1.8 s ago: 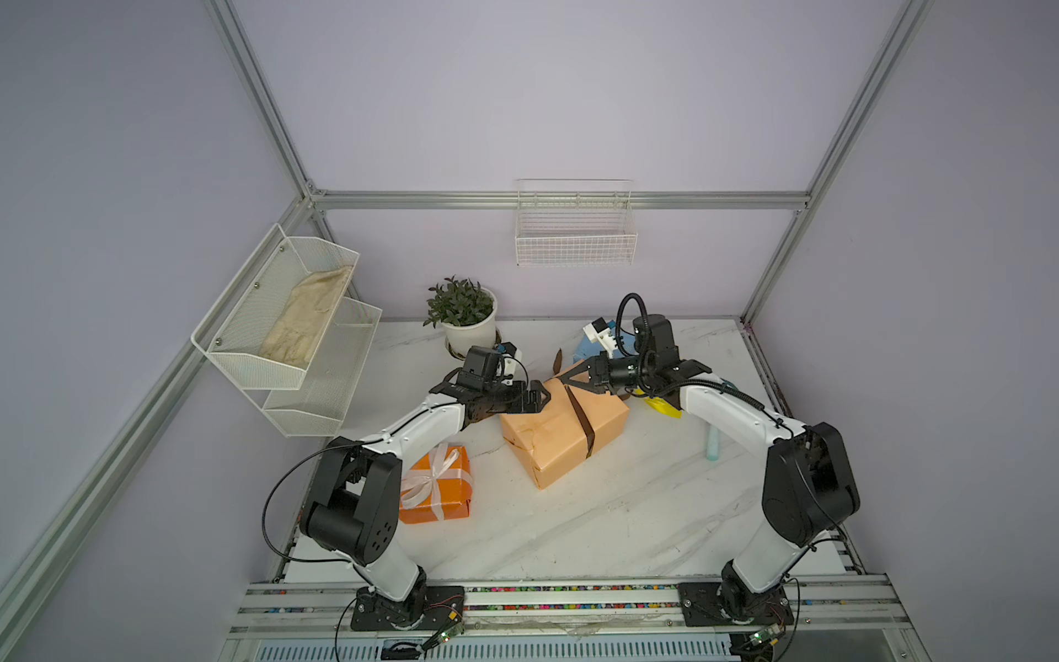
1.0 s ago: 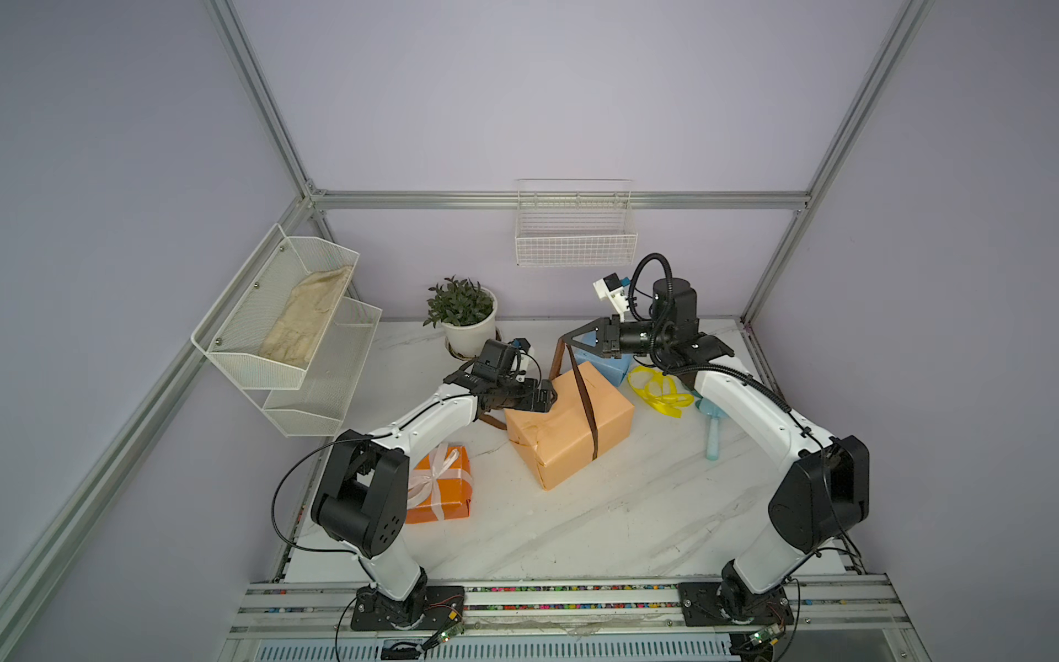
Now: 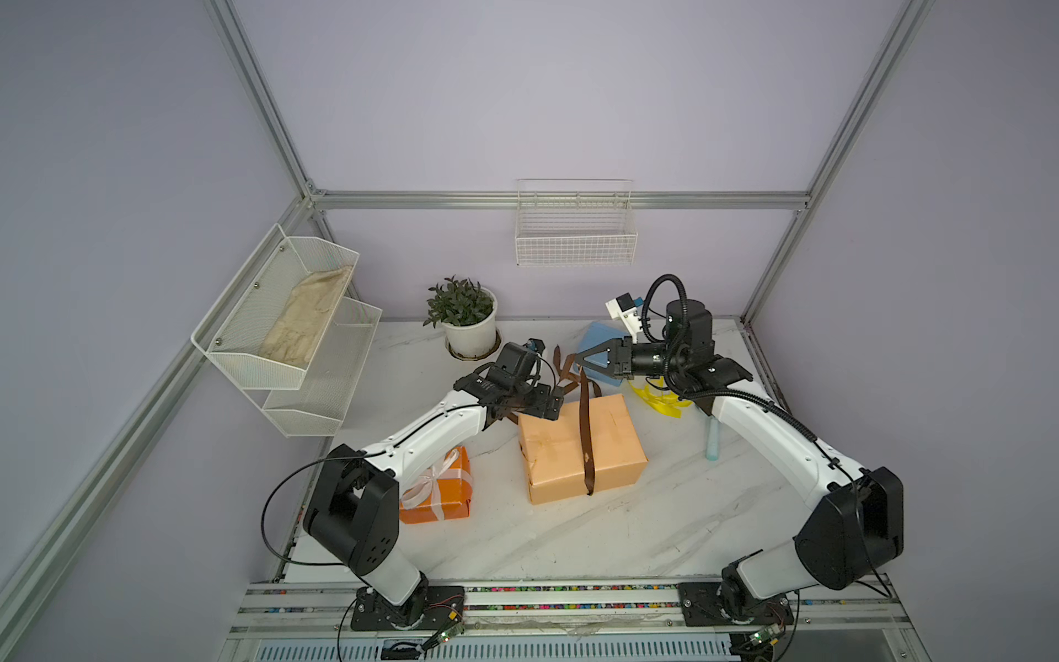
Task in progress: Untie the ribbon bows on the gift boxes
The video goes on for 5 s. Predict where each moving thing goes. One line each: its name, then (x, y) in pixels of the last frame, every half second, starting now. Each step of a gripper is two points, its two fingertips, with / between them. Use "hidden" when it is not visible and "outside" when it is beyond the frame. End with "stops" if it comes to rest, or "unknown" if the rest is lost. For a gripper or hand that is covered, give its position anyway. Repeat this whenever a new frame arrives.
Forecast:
robot's left gripper: (525, 392)/(563, 401) (547, 384)/(582, 409) (564, 372)/(601, 400) (560, 376)/(595, 403) (580, 392)/(589, 400) (592, 408)/(593, 410) (592, 410)/(593, 411) (600, 414)/(601, 415) (606, 387)/(606, 387) (608, 365)/(608, 366) (605, 358)/(606, 358)
robot's right gripper: (577, 358)/(577, 359) (578, 353)/(578, 353) (587, 350)/(587, 350) (600, 383)/(600, 383) (599, 391)/(600, 391) (612, 364)/(613, 364) (606, 369)/(631, 382) (608, 405)/(632, 412) (608, 416)/(632, 423) (614, 400)/(641, 407) (608, 387)/(628, 376)

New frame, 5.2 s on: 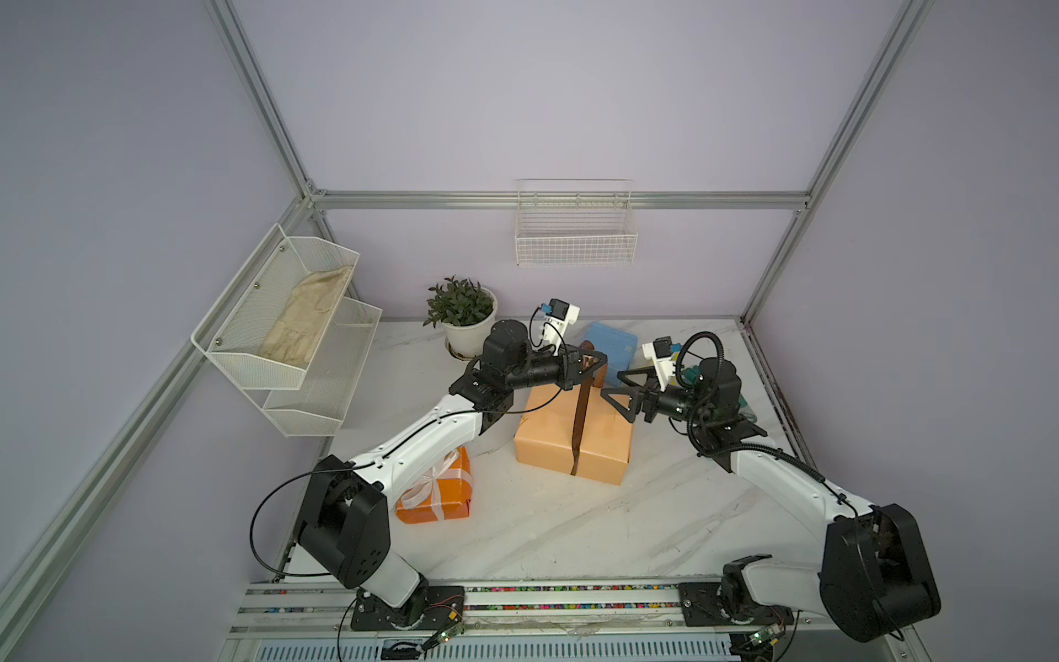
large peach gift box: (574, 432) (574, 432) (571, 435) (571, 433) (572, 432) (574, 429) (580, 421) (586, 413) stops
brown ribbon: (582, 401) (582, 401) (581, 402) (579, 402) (577, 402) (577, 399) (583, 385) (589, 371) (596, 355) (605, 338) (612, 328)
robot's left gripper: (605, 358)/(606, 358) (606, 358)/(607, 359) (603, 357)/(604, 357) (594, 355)/(595, 355) (540, 365)/(571, 363) (521, 391)/(553, 387) (532, 405)/(564, 405) stops
robot's right gripper: (602, 393)/(617, 376) (576, 411)/(585, 383) (575, 405)/(577, 399) (576, 401)/(577, 400) (578, 397)/(579, 397) (577, 380)/(577, 379) (581, 359)/(582, 359) (584, 336)/(586, 335) (597, 304)/(598, 304) (613, 268)/(614, 267) (624, 250)/(626, 249)

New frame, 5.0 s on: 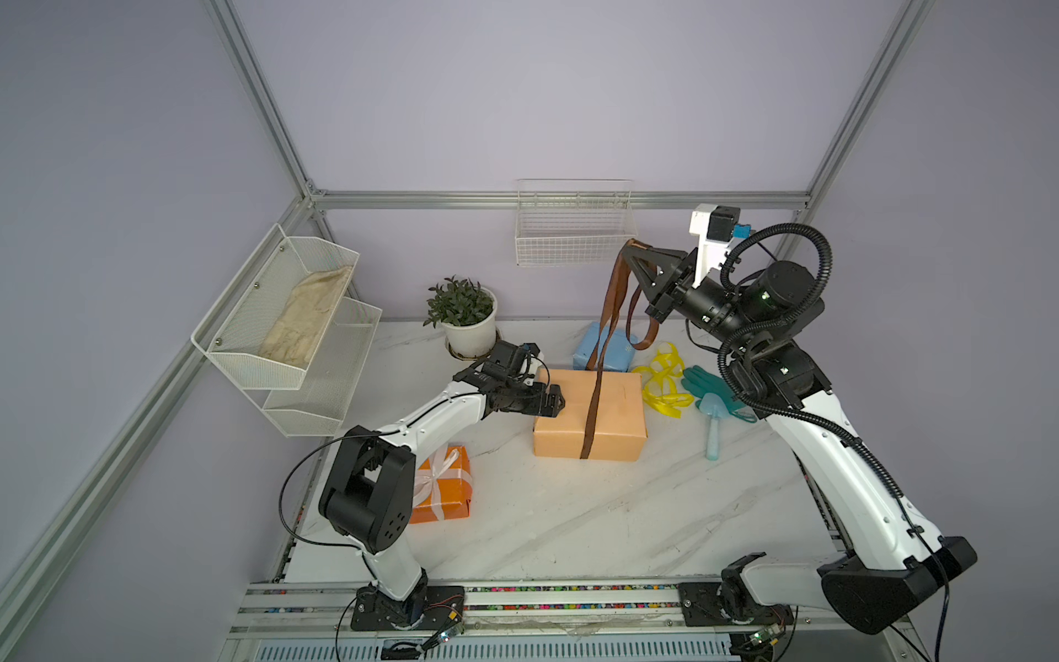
brown ribbon: (612, 328) (611, 332) (612, 340) (614, 349) (616, 357) (618, 364) (606, 377) (604, 382) (605, 366) (578, 341) (503, 316)
robot's left gripper: (529, 401)/(564, 404) (553, 365)/(586, 390) (573, 373)/(600, 399) (588, 347)/(614, 375) (611, 361)/(612, 362) (604, 376)/(605, 377) (601, 374)/(602, 374) (613, 359)/(614, 360) (625, 317)/(626, 317) (585, 268)/(586, 269) (492, 233)/(494, 233)
robot's right gripper: (624, 250)/(626, 249) (620, 263)/(622, 262) (629, 270)/(630, 269) (634, 304)/(636, 303) (639, 299)/(640, 298) (665, 296)/(667, 296) (640, 332)/(677, 340) (625, 368)/(656, 375) (629, 368)/(661, 376) (619, 368)/(644, 373) (630, 368)/(659, 376)

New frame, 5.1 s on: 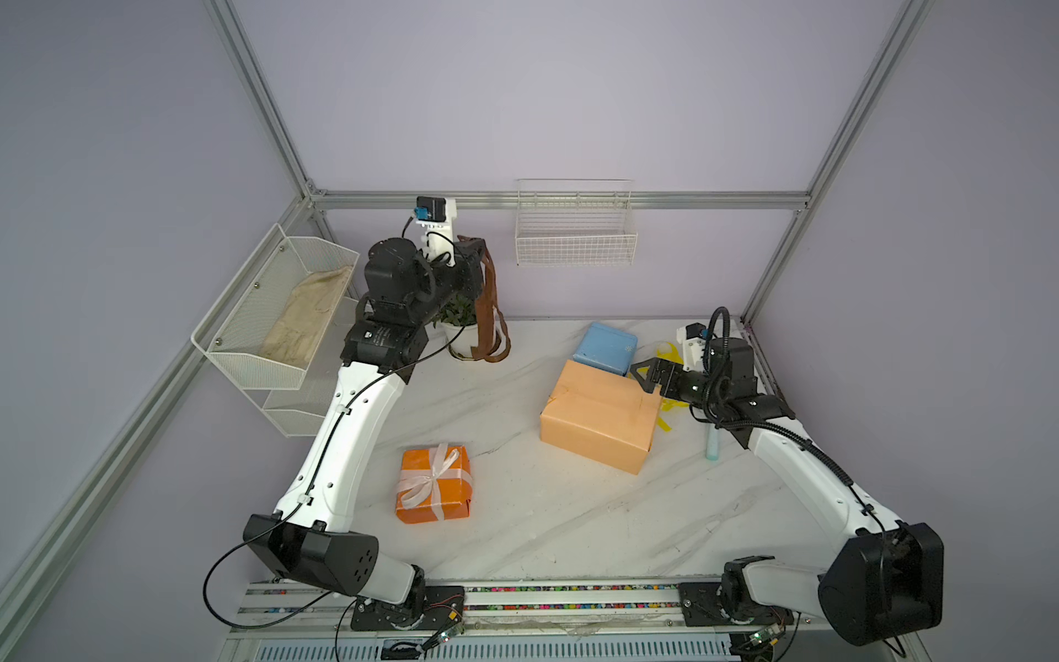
large peach gift box: (601, 417) (601, 417) (586, 405) (569, 389) (551, 374) stops
brown ribbon: (487, 311) (487, 365) (480, 379) (472, 382) (463, 386) stops
small orange gift box: (434, 483) (434, 483) (434, 483) (434, 483) (434, 483) (434, 483) (443, 483) (493, 470) (564, 450) (582, 447) (583, 449)
white ribbon: (434, 478) (434, 478) (434, 478) (434, 478) (434, 478) (434, 478) (441, 480) (493, 465) (566, 445) (582, 442) (583, 445)
robot's left gripper: (485, 243)/(487, 243) (468, 339)/(470, 338) (443, 384)/(476, 369) (446, 388)/(479, 373) (435, 401)/(469, 382) (393, 458)/(433, 432) (408, 485)/(446, 457) (463, 461)/(498, 442) (538, 439)/(570, 427) (536, 422)/(571, 418) (531, 444)/(565, 437)
robot's right gripper: (632, 368)/(661, 376) (637, 378)/(668, 390) (640, 399)/(670, 413) (609, 414)/(633, 428) (585, 374)/(602, 385) (584, 351)/(613, 363) (594, 363)/(623, 373) (599, 385)/(626, 395) (602, 411)/(624, 421) (591, 408)/(618, 413) (590, 428)/(613, 432)

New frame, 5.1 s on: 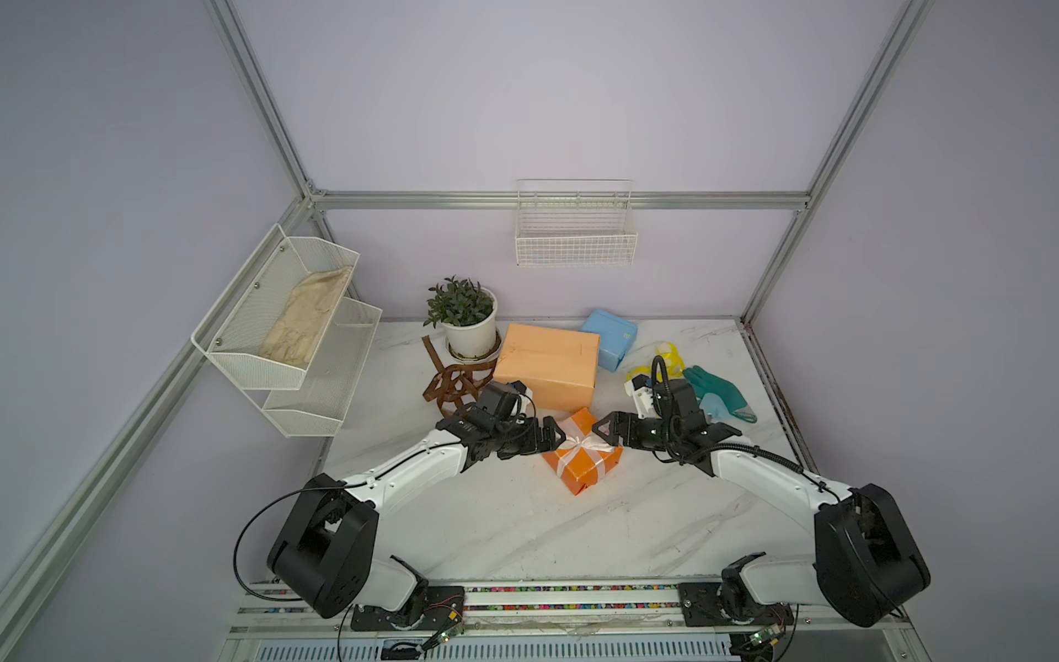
robot's left gripper: (530, 445)/(564, 437) (526, 428)/(560, 422) (543, 417)/(574, 411) (550, 420)/(580, 415) (555, 446)/(584, 439) (540, 444)/(571, 437) (552, 448)/(568, 444) (556, 440)/(561, 439) (563, 422)/(564, 421) (574, 417)/(583, 415) (570, 419)/(583, 417)
robot's right gripper: (594, 428)/(618, 432) (600, 431)/(623, 437) (596, 428)/(612, 433) (599, 428)/(608, 432) (598, 430)/(599, 430) stops

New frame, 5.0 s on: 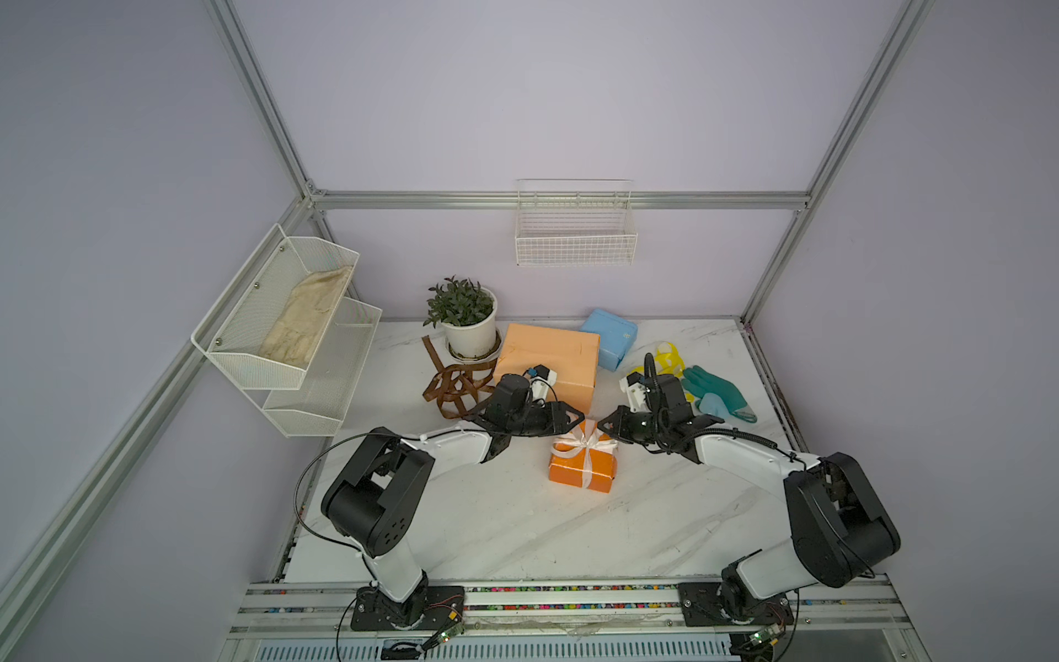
robot's left gripper: (570, 419)/(583, 417) (561, 412)/(581, 411) (569, 419)/(579, 419) (570, 418)/(571, 418) (569, 411)/(570, 411) (511, 405)/(512, 405) (478, 407)/(480, 406) (464, 408)/(466, 408) (479, 420)/(511, 409) (527, 405)/(558, 403) (561, 403)/(587, 404)
robot's right gripper: (598, 426)/(599, 426) (598, 428)/(599, 428) (598, 429)/(599, 430) (599, 429)/(600, 429) (604, 424)/(605, 425) (636, 420)/(637, 421) (661, 420)/(662, 420) (681, 413)/(683, 414) (621, 402)/(659, 407) (624, 421)/(663, 423) (591, 472)/(620, 483)

